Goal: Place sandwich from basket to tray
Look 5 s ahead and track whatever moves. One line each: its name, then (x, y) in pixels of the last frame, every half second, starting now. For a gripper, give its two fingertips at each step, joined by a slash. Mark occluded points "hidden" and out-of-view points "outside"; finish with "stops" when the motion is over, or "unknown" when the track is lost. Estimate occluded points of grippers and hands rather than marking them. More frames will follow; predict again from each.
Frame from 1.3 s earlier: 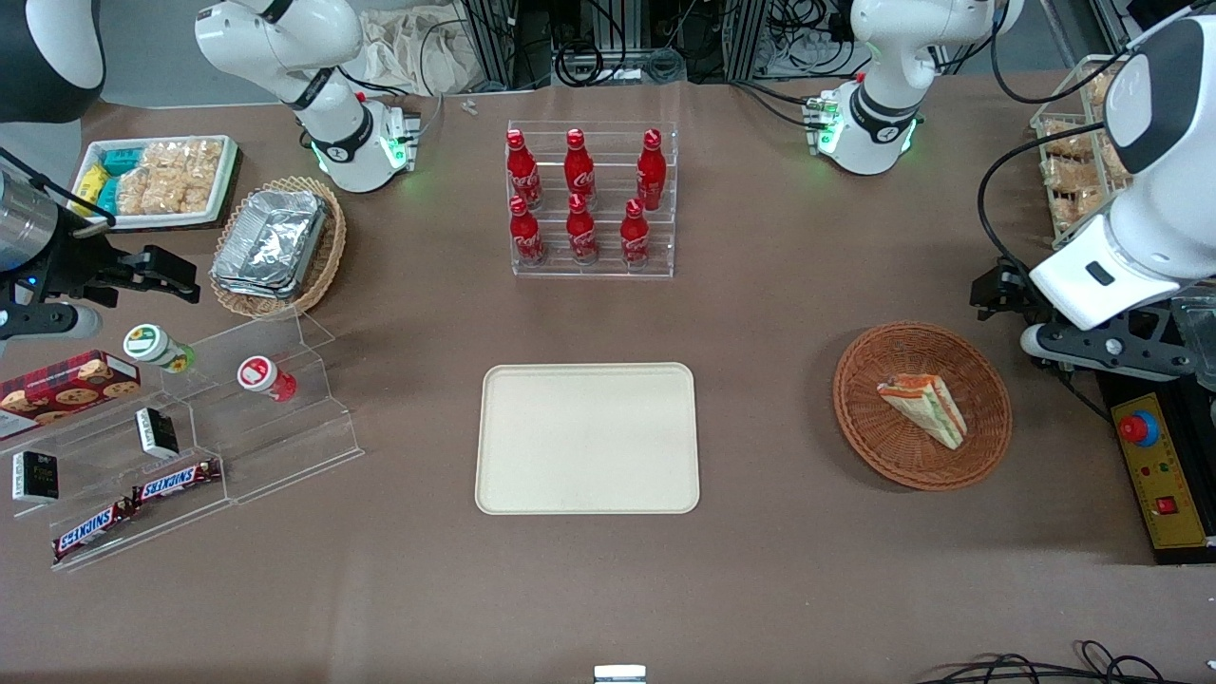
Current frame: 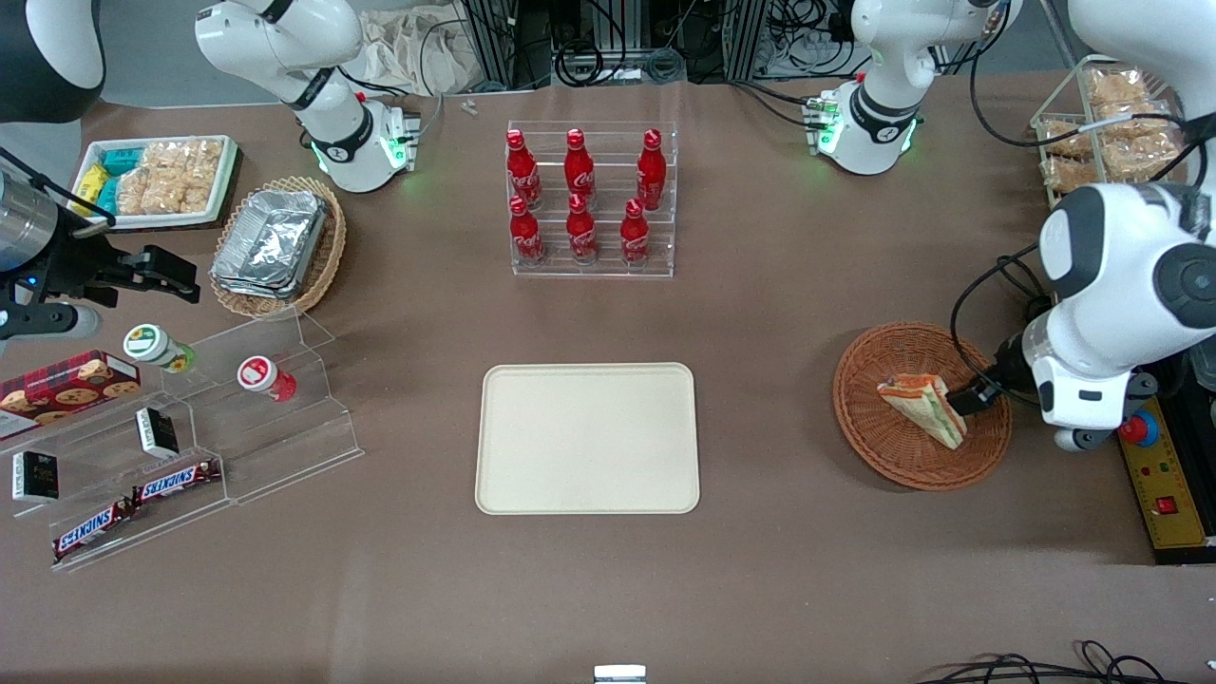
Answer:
wrapped triangular sandwich: (925, 407) (925, 407) (925, 407) (925, 407) (927, 407) (926, 411) (871, 426) (713, 446) (674, 451) hidden (659, 450)
gripper: (962, 411)/(1005, 372) (941, 430)/(964, 382) (936, 429)/(957, 380) (929, 426)/(949, 379) (929, 415)/(940, 390) (946, 415)/(952, 404) (886, 414)/(897, 407) (704, 418)/(716, 416) (665, 438)/(675, 437) (651, 445)/(678, 443) (690, 462)/(750, 452)

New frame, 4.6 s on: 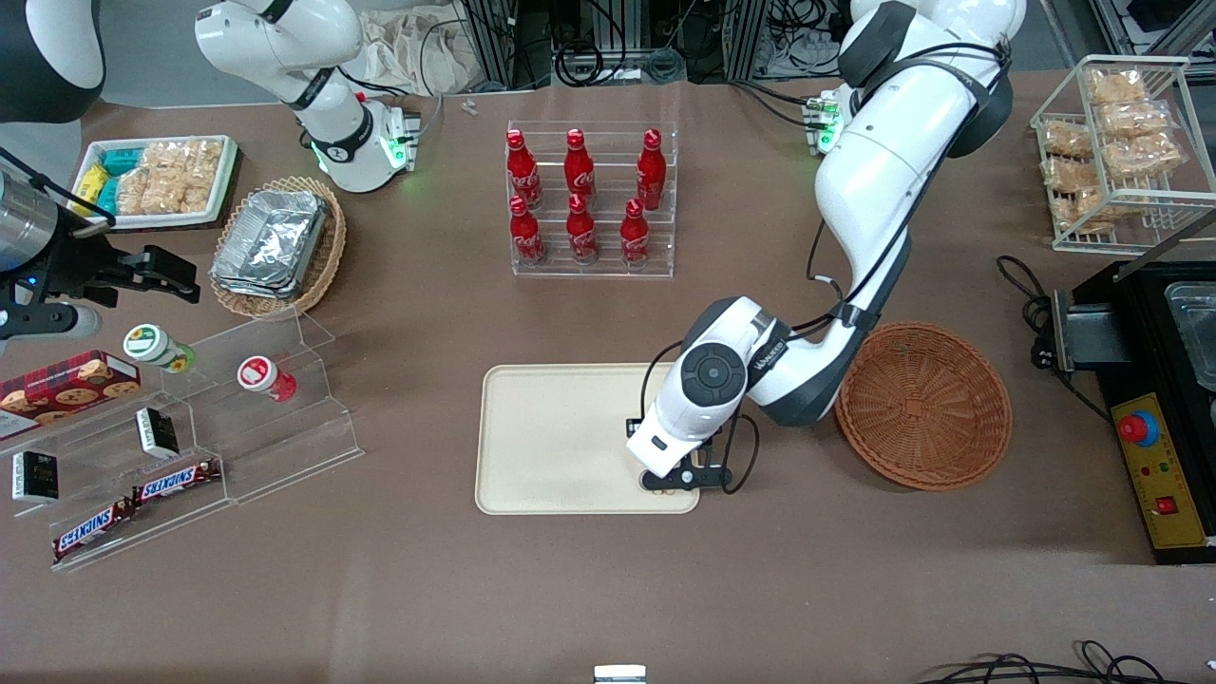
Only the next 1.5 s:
gripper: (647, 449)/(683, 446) (729, 460)/(790, 446) (882, 421)/(949, 403) (986, 331)/(1059, 326)

